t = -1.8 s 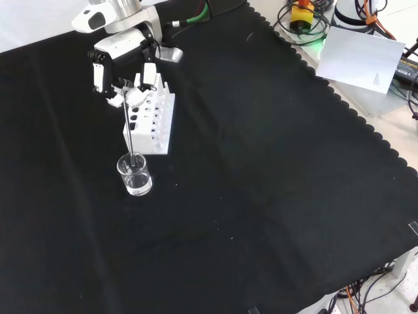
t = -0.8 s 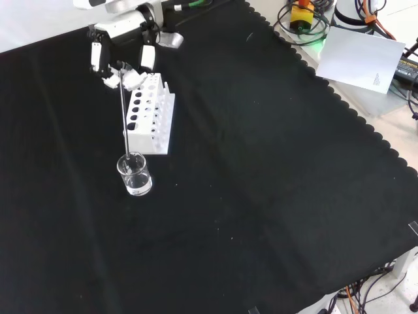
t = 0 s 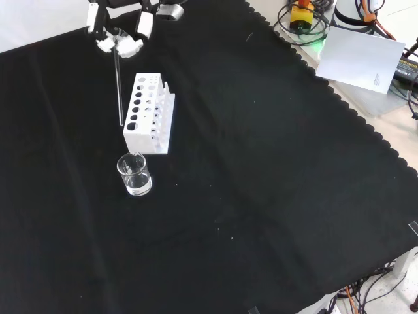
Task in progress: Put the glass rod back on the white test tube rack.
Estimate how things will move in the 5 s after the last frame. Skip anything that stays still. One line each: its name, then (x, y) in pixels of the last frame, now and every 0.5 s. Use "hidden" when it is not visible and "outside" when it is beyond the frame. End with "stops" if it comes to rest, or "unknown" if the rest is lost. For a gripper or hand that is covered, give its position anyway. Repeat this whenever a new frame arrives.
glass rod: (118, 83) (118, 72) (118, 62) (119, 52) (121, 46) (127, 42) (135, 39) (138, 41) (142, 48) (143, 52) (144, 56)
robot's hand: (113, 50) (111, 40) (111, 29) (112, 19) (114, 14) (118, 10) (129, 7) (133, 7) (137, 15) (138, 20) (138, 23)

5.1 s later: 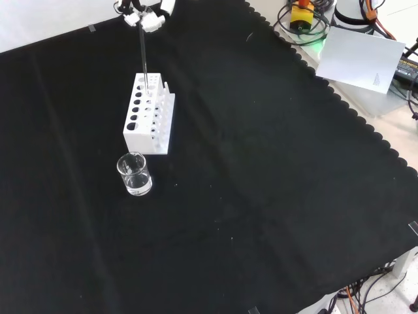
glass rod: (144, 56) (144, 63) (144, 68) (144, 72) (144, 74) (144, 77) (144, 80) (144, 83) (143, 85) stops
robot's hand: (138, 24) (137, 31) (137, 39) (137, 42) (136, 45) (136, 48) (135, 51) (135, 55) (135, 60) (128, 59) (123, 58)

